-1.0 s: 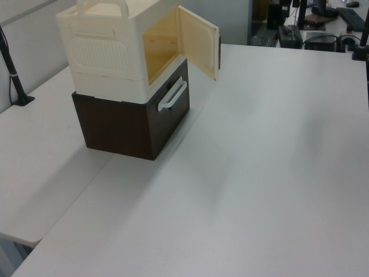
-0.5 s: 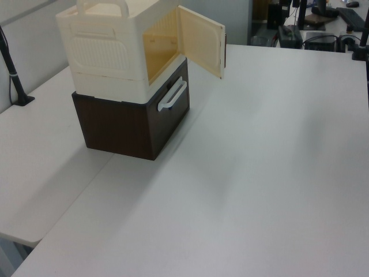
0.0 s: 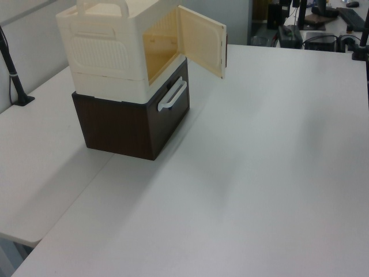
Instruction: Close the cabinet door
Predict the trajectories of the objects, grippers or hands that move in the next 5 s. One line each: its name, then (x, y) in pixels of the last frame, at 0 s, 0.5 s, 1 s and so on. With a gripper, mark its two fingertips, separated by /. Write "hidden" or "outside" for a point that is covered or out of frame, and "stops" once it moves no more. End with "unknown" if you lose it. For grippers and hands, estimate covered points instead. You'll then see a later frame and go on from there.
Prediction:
cream cabinet door with orange handle: (203, 41) (204, 41) (204, 40) (205, 40) (205, 40) (205, 40) (205, 40) (204, 40) (184, 46) (166, 45) (163, 45)
gripper: (297, 7)/(287, 17) (297, 7)/(287, 17) (298, 6)/(288, 16) (296, 8)/(287, 18) (289, 13)/(282, 24) (268, 23)/(266, 31) (253, 31)/(253, 32) (236, 30)/(236, 32) (209, 60)/(210, 62) (183, 70)/(183, 71) (165, 72)/(164, 73)

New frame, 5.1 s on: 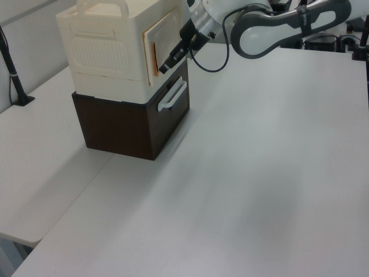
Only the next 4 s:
gripper: (163, 70)/(162, 71) (157, 60)/(156, 61) (153, 58)/(152, 59) (161, 64)/(160, 65) (201, 63)/(199, 65) (239, 59)/(230, 70) (259, 49)/(247, 62) (286, 25)/(274, 36) (288, 25)/(277, 36)

